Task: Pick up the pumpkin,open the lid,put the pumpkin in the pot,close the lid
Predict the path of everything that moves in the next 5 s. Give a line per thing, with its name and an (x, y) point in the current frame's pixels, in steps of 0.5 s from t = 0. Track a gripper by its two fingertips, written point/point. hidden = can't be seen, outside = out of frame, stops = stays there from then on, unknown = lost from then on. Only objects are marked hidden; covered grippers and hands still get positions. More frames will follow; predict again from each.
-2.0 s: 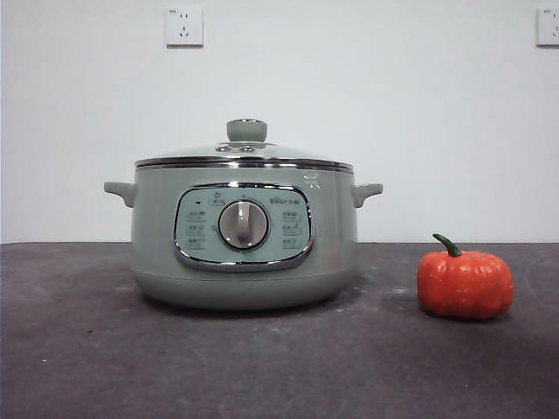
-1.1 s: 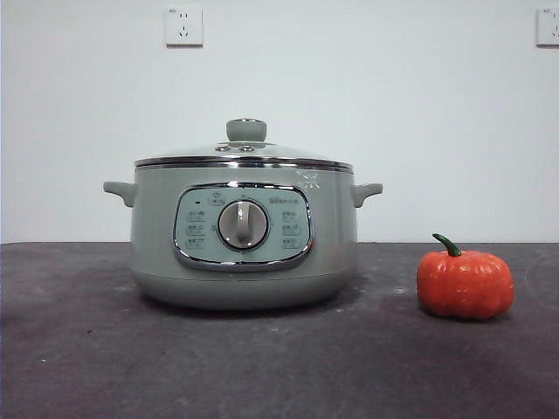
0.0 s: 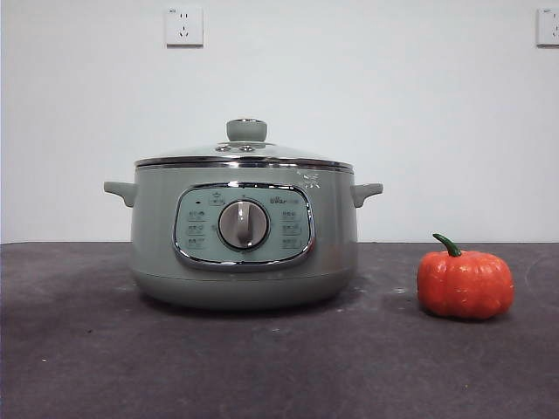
orange pumpkin: (465, 283) (465, 283) (465, 283) (465, 283) (467, 284) (490, 131) (531, 11) (533, 9) (533, 10) (531, 11) (489, 30)
glass pot lid with green knob: (244, 150) (244, 150) (244, 150) (244, 150) (244, 150) (244, 150) (244, 150) (244, 150) (244, 150) (243, 145) (238, 121)
left gripper: outside outside outside outside outside outside (188, 96)/(238, 66) (221, 138)/(272, 116) (225, 141)/(273, 127) (229, 131)/(261, 124) (220, 99)/(254, 93)
right gripper: outside outside (434, 201)/(512, 211) (425, 277)/(502, 270) (436, 279)/(499, 273) (447, 164)/(513, 161) outside outside outside outside outside

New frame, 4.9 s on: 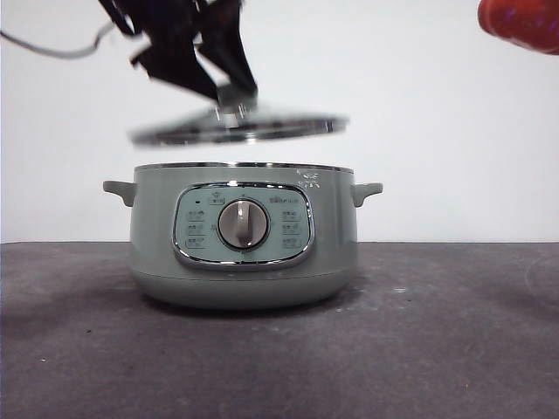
orange pumpkin: (526, 19) (347, 73) hidden hidden hidden hidden hidden hidden hidden hidden hidden
glass pot lid with green knob: (238, 121) hidden hidden hidden (166, 26) (204, 73) (239, 133) (242, 142) (247, 150) stops
left gripper: (220, 99)/(254, 93) outside outside outside outside (215, 81)/(249, 73) (225, 113)/(259, 105) (228, 124)/(261, 117) (232, 138)/(267, 130) (224, 134)/(271, 121) outside
right gripper: outside (287, 62)/(342, 92) (253, 180)/(297, 190) (230, 213)/(293, 219) outside outside outside outside outside outside outside

